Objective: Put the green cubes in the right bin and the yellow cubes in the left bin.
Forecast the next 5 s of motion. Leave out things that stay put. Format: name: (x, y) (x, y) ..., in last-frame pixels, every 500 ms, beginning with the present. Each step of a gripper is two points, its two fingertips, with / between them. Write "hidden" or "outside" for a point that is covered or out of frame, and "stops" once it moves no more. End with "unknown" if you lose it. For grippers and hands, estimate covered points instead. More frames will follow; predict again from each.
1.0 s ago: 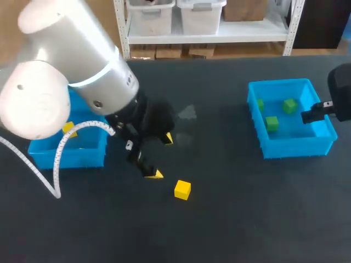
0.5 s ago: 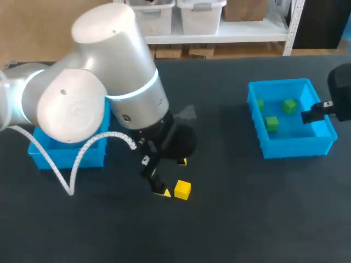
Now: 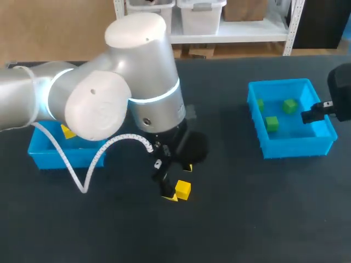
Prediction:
yellow cube: (183, 190) (183, 188) (183, 169) (162, 131) (130, 136) (98, 140) (80, 142) stops
robot's left gripper: (187, 170)/(174, 198) (188, 174)/(175, 200) (184, 169)/(183, 179) (157, 121)/(161, 129) (101, 94)/(109, 101) (71, 113)/(83, 122) (81, 96)/(101, 120) (117, 91)/(128, 117) (124, 90)/(132, 117) stops

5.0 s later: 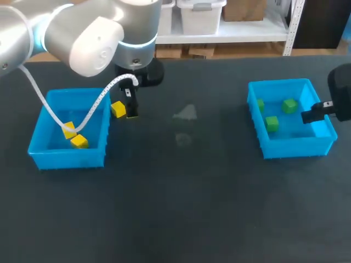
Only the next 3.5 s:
yellow cube: (118, 109) (118, 109) (118, 109) (118, 109) (118, 109) (118, 109) (122, 92) (126, 76)
robot's left gripper: (124, 92)/(130, 116) (123, 90)/(129, 114) (120, 91)/(127, 114) (120, 94)/(128, 116) (118, 97)/(126, 118) (119, 104)/(124, 117) (126, 98)/(129, 106) (122, 70)/(127, 78)

